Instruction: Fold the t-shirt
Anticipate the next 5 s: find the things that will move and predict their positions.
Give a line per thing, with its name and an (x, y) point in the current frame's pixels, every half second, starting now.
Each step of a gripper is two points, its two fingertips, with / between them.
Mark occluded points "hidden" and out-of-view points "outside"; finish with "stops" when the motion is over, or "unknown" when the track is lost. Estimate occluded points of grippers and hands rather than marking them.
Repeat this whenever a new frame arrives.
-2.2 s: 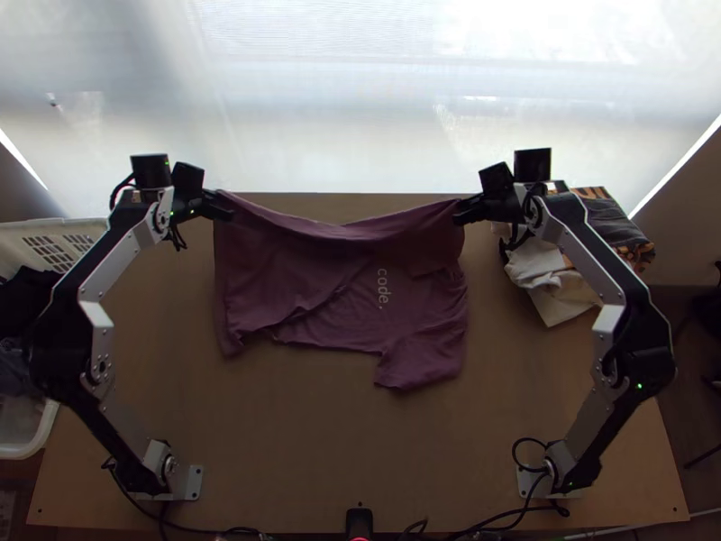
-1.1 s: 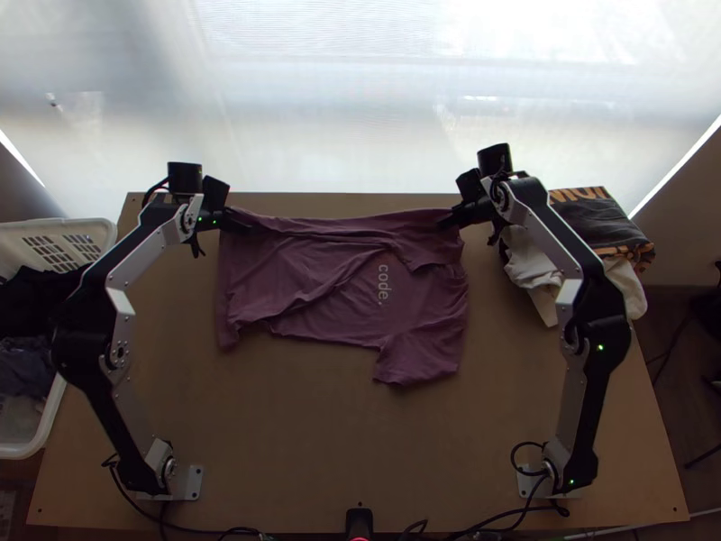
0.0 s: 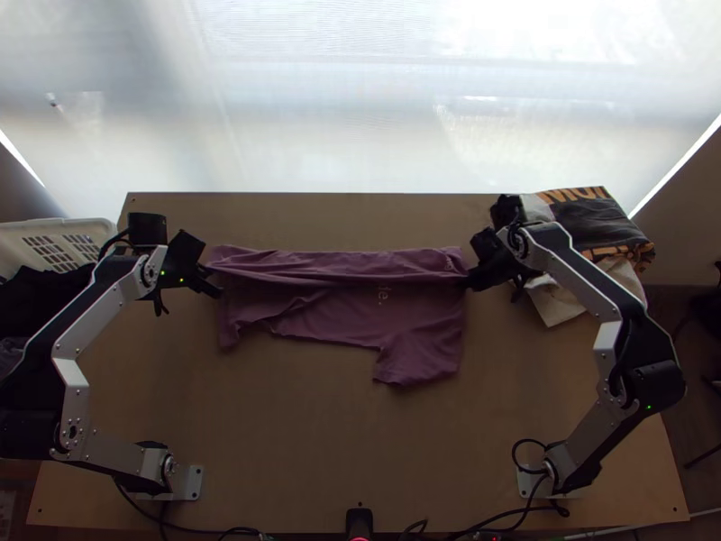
purple t-shirt: (346, 305) (346, 305) (346, 305) (346, 305) (346, 305) (346, 305) (346, 305) (347, 310) (344, 330) (339, 340) (334, 337)
robot's left gripper: (209, 273)/(209, 273) (215, 284)/(222, 289) (172, 272)/(204, 290) (197, 318)/(219, 355) (216, 331)/(231, 367) (231, 319)/(244, 353) (234, 321)/(244, 346) (230, 332)/(230, 332) (203, 344)/(203, 344) (197, 376)/(197, 376) (202, 348)/(202, 348)
robot's right gripper: (469, 285)/(469, 285) (449, 300)/(453, 297) (459, 317)/(490, 301) (457, 377)/(481, 344) (450, 402)/(467, 363) (434, 405)/(448, 369) (424, 391)/(435, 366) (426, 385)/(426, 385) (449, 396)/(449, 396) (463, 417)/(463, 417) (437, 354)/(437, 354)

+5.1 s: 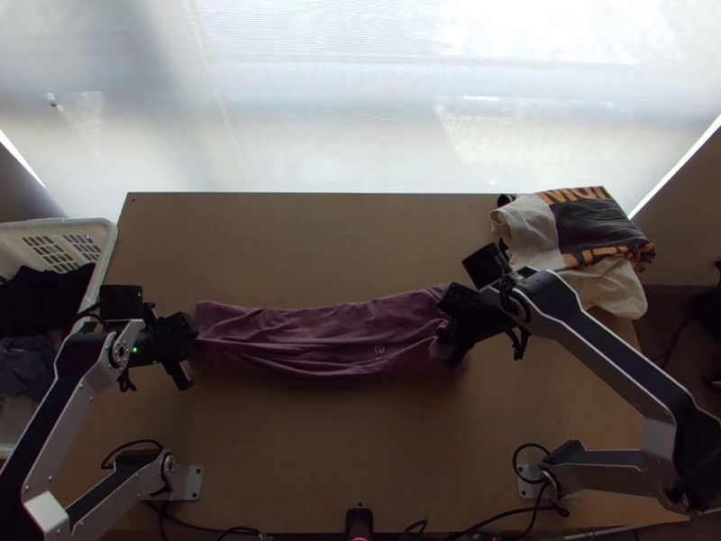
robot's left gripper: (199, 344)/(199, 344) (197, 352)/(197, 352) (192, 330)/(208, 355) (158, 300)/(186, 330) (173, 327)/(196, 363) (203, 353)/(214, 391) (212, 352)/(221, 389) (218, 347)/(226, 384) (218, 342)/(226, 376) (218, 334)/(228, 368) (224, 354)/(225, 359)
robot's right gripper: (436, 343)/(436, 343) (435, 314)/(435, 314) (430, 322)/(441, 310) (436, 325)/(460, 300) (430, 337)/(452, 303) (408, 353)/(424, 312) (395, 357)/(407, 323) (388, 347)/(388, 347) (387, 356)/(387, 356) (388, 360)/(388, 360) (389, 352)/(389, 352)

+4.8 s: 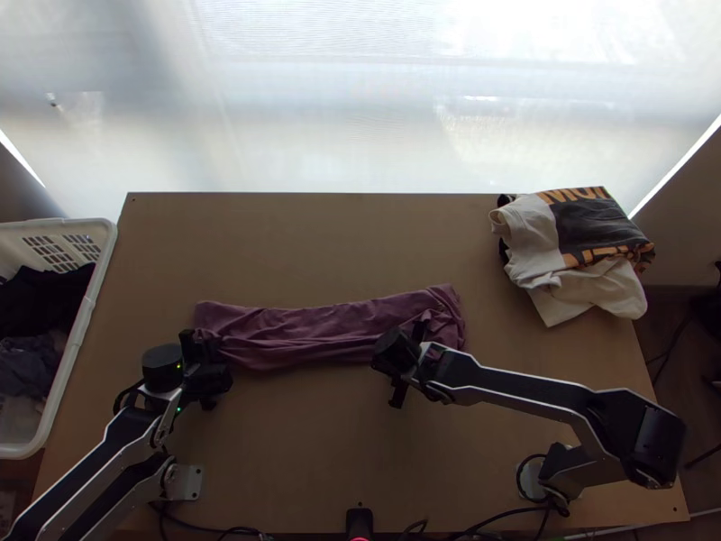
purple t-shirt: (331, 332) (331, 332) (335, 330) (354, 329) (374, 329) (393, 328) (403, 328) (413, 329) stops
robot's left gripper: (222, 343)/(227, 364) (223, 351)/(223, 352) (227, 332)/(228, 333) (271, 307)/(271, 308) (333, 299)/(333, 300) (393, 311)/(393, 312) (449, 325)/(448, 326) (485, 317)/(461, 337) (462, 302)/(440, 336) (404, 298)/(394, 339) (377, 328)/(377, 328)
robot's right gripper: (389, 356)/(389, 356) (391, 347)/(391, 347) (388, 356)/(388, 356) (389, 345)/(389, 345) (421, 322)/(421, 322) (481, 311)/(481, 311) (530, 329)/(530, 329) (545, 337)/(545, 337) (545, 339)/(545, 339) (525, 336)/(525, 336) (462, 326)/(462, 326)

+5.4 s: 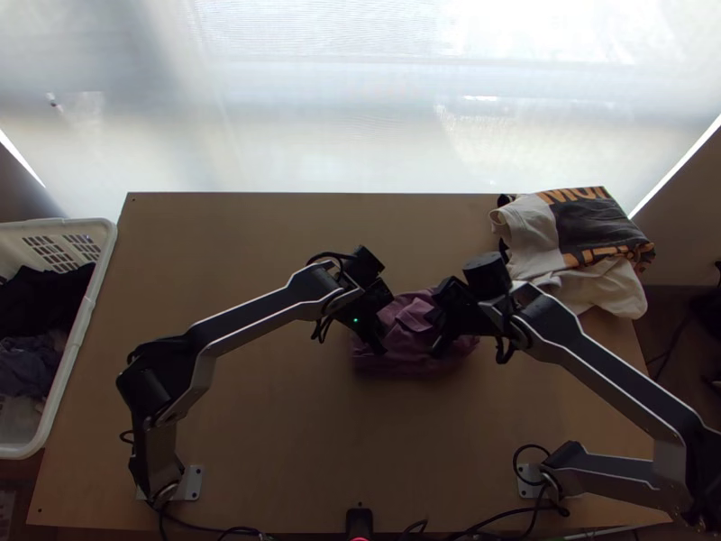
purple t-shirt: (412, 332) (411, 332) (406, 332) (407, 331) (407, 329) (405, 329) (403, 329) (403, 329) (403, 328) (403, 325) (403, 315)
robot's left gripper: (381, 337)/(381, 337) (369, 335)/(369, 335) (352, 335)/(352, 335) (348, 337)/(348, 337) (343, 314)/(355, 338) (301, 256)/(326, 287) (235, 243)/(268, 269) (193, 248)/(230, 270) (167, 258)/(207, 278) (155, 266)/(197, 285) (133, 274)/(176, 291)
robot's right gripper: (420, 320)/(420, 320) (387, 333)/(387, 333) (389, 339)/(389, 339) (440, 315)/(440, 315) (478, 313)/(488, 301) (439, 350)/(452, 322) (405, 381)/(413, 344) (371, 386)/(377, 349) (353, 379)/(356, 345) (353, 349)/(353, 320) (352, 313)/(352, 311)

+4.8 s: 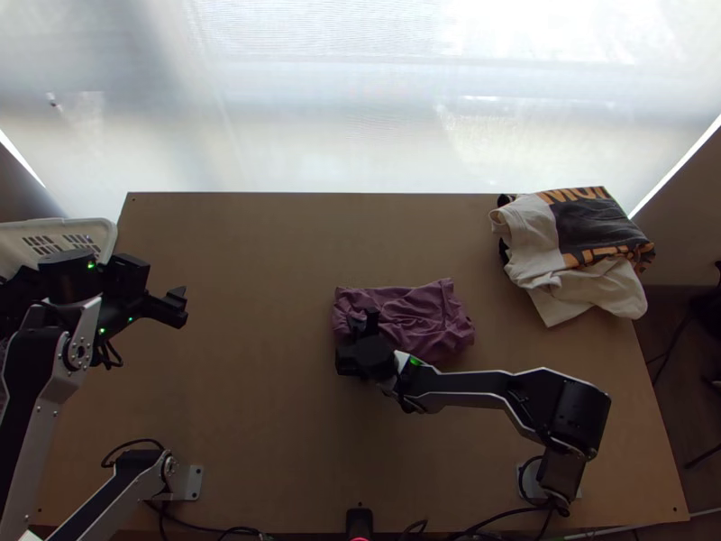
purple t-shirt: (403, 323) (404, 295) (408, 239) (438, 196) (505, 166) (567, 192) (576, 215) (581, 216) (579, 216) stops
robot's left gripper: (146, 272)/(188, 291) (121, 279)/(166, 294) (115, 293)/(160, 305) (106, 301)/(152, 310) (107, 304)/(153, 313) (116, 300)/(161, 310) (120, 297)/(164, 309) (114, 307)/(160, 320) (105, 316)/(153, 328) (100, 329)/(148, 340) (98, 337)/(147, 348)
robot's right gripper: (351, 328)/(351, 323) (363, 259)/(364, 257) (396, 183)/(398, 181) (424, 138)/(426, 136) (511, 106)/(513, 105) (620, 152)/(623, 151) (612, 223)/(653, 209) (661, 225)/(712, 210) (658, 180)/(693, 170) (618, 145)/(618, 145) (563, 202)/(563, 202)

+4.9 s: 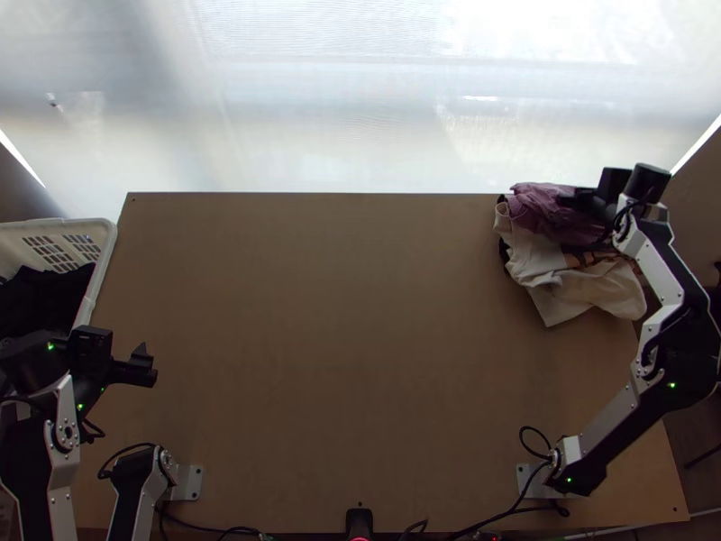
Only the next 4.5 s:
robot's left gripper: (99, 336)/(148, 346) (95, 342)/(144, 352) (93, 342)/(142, 353) (91, 345)/(142, 355) (105, 354)/(155, 365) (131, 328)/(181, 343) (180, 329)/(220, 348) (188, 334)/(225, 355) stops
robot's right gripper: (570, 189)/(570, 189) (548, 245)/(548, 245) (530, 257)/(562, 257) (547, 268)/(587, 264) (600, 289)/(661, 285) (600, 317)/(663, 322) (571, 324)/(626, 325) (550, 337)/(601, 332) (544, 342)/(593, 334) (543, 343)/(592, 334)

